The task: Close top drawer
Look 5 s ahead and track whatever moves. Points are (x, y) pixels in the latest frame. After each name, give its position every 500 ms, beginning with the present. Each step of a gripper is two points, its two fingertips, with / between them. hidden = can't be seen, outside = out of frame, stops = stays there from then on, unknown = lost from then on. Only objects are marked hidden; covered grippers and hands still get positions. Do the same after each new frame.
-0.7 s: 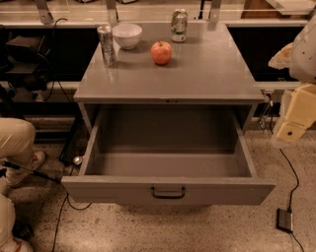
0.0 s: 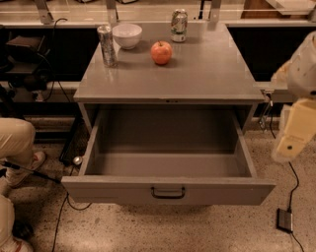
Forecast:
grey top drawer with black handle: (168, 155) (168, 155) (168, 155) (168, 155) (168, 155) (168, 155) (168, 151) (168, 147) (168, 141) (167, 137) (168, 137)
white robot gripper with yellow fingers: (278, 159)/(273, 80) (276, 209)/(281, 140) (270, 233)/(278, 187) (264, 234)/(273, 211) (263, 232)/(270, 216) (243, 221)/(248, 210) (228, 210)/(232, 201) (214, 199)/(218, 192) (201, 187)/(204, 180) (191, 178)/(195, 172) (194, 175)/(197, 169)

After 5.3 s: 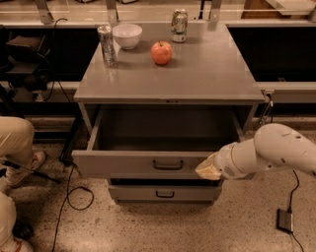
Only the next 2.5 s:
grey top drawer with black handle: (168, 136) (167, 131) (167, 125) (167, 121) (167, 119) (167, 119)
white robot gripper with yellow fingers: (196, 172)/(198, 167) (199, 162)/(201, 157) (201, 152)/(204, 147) (201, 143)/(203, 139) (200, 139)/(203, 134) (205, 142)/(207, 138)

